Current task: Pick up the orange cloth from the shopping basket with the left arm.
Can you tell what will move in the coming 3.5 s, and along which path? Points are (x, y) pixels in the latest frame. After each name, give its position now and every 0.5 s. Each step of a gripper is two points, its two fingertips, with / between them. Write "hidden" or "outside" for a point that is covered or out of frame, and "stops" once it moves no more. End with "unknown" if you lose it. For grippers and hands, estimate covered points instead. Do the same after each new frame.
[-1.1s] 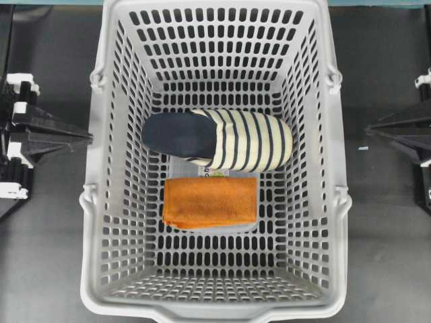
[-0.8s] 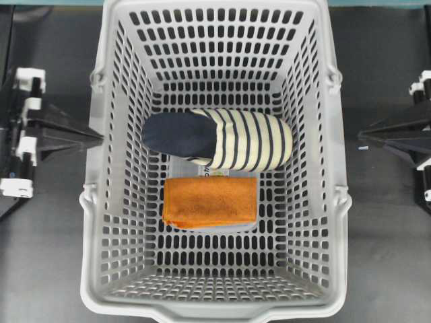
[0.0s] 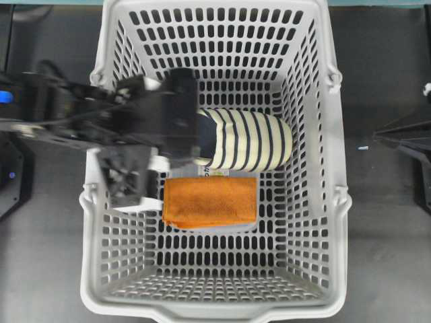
orange cloth: (209, 202) (209, 202) (209, 202) (208, 203) (208, 194) (207, 182) (203, 175) (203, 174)
robot's left gripper: (194, 156)/(194, 161) (219, 150)/(216, 206) (229, 171)/(227, 221) (228, 178)/(226, 225) (220, 193)/(219, 204) (229, 169)/(228, 183) (223, 158)/(222, 173) (224, 157)/(223, 172)

